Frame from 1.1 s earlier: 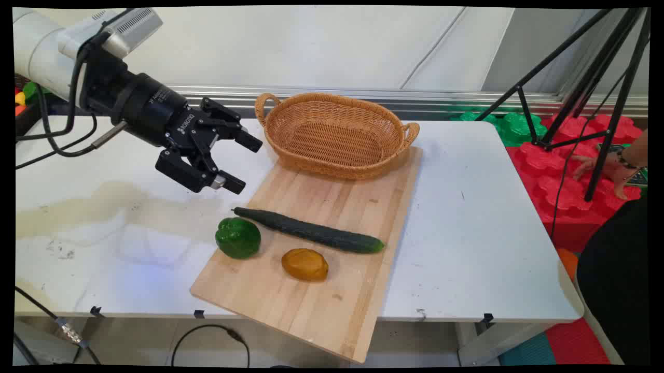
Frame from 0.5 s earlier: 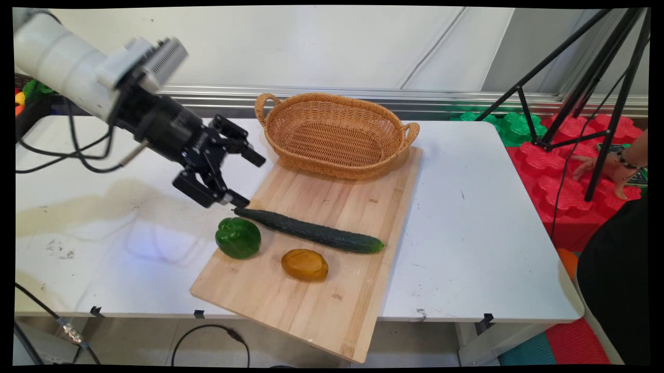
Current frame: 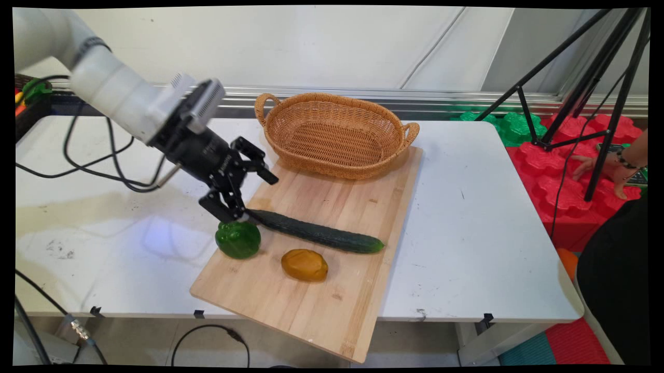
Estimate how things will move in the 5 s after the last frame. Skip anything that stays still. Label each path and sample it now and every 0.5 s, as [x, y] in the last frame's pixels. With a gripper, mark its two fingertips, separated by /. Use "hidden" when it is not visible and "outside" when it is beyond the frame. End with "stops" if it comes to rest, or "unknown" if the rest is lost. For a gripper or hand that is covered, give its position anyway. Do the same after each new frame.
long green cucumber: [310, 232] [310, 232] [310, 232] [310, 232] [310, 232] [312, 229] [312, 221] [308, 198] [305, 160] [313, 116] [326, 93]
black two-finger gripper: [256, 222]/[276, 181] [266, 234]/[283, 196] [274, 241]/[290, 204] [282, 243]/[298, 210] [293, 238]/[302, 220] [296, 235]/[302, 219] [294, 226]/[300, 210] [286, 206]/[292, 189] [282, 170]/[287, 153] [291, 131]/[295, 113] [308, 108]/[311, 92]

